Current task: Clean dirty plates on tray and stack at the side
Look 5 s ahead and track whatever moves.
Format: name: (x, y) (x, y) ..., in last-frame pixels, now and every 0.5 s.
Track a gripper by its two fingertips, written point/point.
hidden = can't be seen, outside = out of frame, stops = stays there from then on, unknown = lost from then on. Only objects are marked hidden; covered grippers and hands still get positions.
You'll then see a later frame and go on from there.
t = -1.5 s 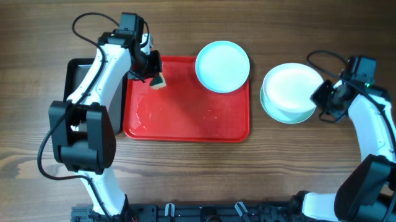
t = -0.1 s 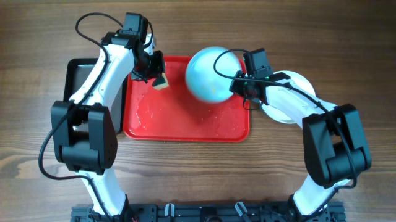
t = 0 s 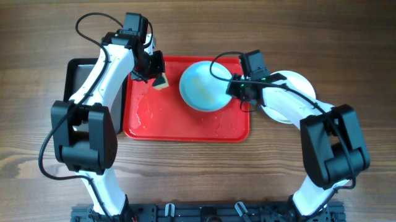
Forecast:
light blue plate: (206, 86) (197, 92) (188, 98) (183, 98) (182, 91) (181, 87) (179, 90) (177, 95) stops
green and yellow sponge: (160, 81) (160, 81) (160, 81) (162, 84) (167, 91) (176, 92) (181, 88) (169, 93) (179, 95) (190, 97) (188, 96)
robot's left gripper: (160, 73)/(160, 73) (159, 73)/(159, 73) (159, 74)/(159, 74) (159, 74)/(159, 74) (166, 92)/(166, 92) (186, 90)/(186, 90) (176, 79)/(176, 79) (170, 102)/(170, 102) (187, 91)/(187, 91) (173, 103)/(173, 103) (194, 83)/(194, 83)
robot's right gripper: (233, 90)/(233, 90) (207, 96)/(214, 96) (205, 89)/(209, 88) (207, 98)/(209, 98) (204, 92)/(204, 92) stops

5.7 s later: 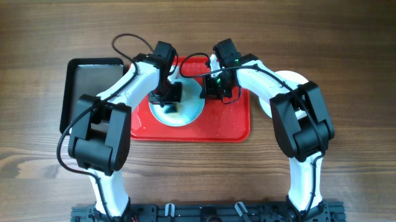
green and yellow sponge: (171, 104) (197, 99) (156, 99) (156, 101) (157, 103) (174, 108) (189, 95) (169, 94) (169, 102) (156, 102) (174, 89)
robot's left gripper: (174, 103)/(174, 103) (198, 98)/(198, 98) (153, 96)/(153, 96) (184, 103)/(184, 103) (168, 88)/(168, 88) (178, 110)/(178, 110) (195, 95)/(195, 95) (160, 92)/(160, 92) (195, 102)/(195, 102) (147, 103)/(147, 103) (177, 81)/(177, 81)

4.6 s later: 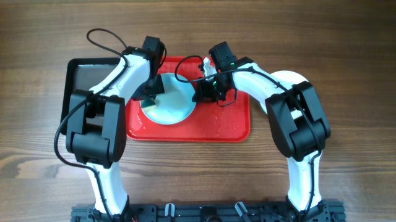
light blue plate: (168, 99) (174, 96) (177, 102) (193, 97) (215, 80) (215, 78) (211, 86) (236, 91) (283, 87) (287, 96) (288, 97)
green and yellow sponge: (149, 100) (180, 86) (160, 74) (153, 75) (160, 87) (158, 87) (157, 88) (157, 88) (156, 88) (131, 86) (95, 87)
robot's left gripper: (146, 96)/(146, 96) (182, 85)/(182, 85) (172, 90)/(172, 90) (156, 74)/(156, 74) (160, 85)/(160, 85) (160, 85)/(160, 85) (157, 85)/(157, 85) (157, 85)/(157, 85) (157, 85)/(157, 85) (131, 76)/(132, 76) (89, 81)/(90, 81)
robot's right gripper: (195, 100)/(195, 100) (200, 98)/(200, 98) (201, 103)/(201, 103) (223, 94)/(223, 94) (242, 80)/(243, 80) (232, 77)/(233, 77) (225, 90)/(225, 90) (263, 82)/(264, 82) (313, 102)/(314, 102) (299, 96)/(311, 102) (272, 84)/(288, 88)

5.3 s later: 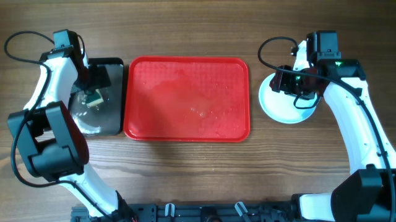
robot's left gripper: (77, 92)/(106, 84) (64, 37)/(103, 32) (66, 38)/(105, 33) (66, 38)/(105, 33) (67, 38)/(105, 34) (67, 38)/(105, 34) (65, 38)/(104, 34) (74, 74)/(111, 69) (94, 111)/(127, 109) (100, 118)/(131, 115) (101, 119)/(132, 116)
robot's right gripper: (271, 84)/(288, 88) (277, 63)/(309, 70) (296, 72)/(332, 81) (291, 95)/(330, 89) (269, 115)/(302, 105) (266, 119)/(297, 110) stops

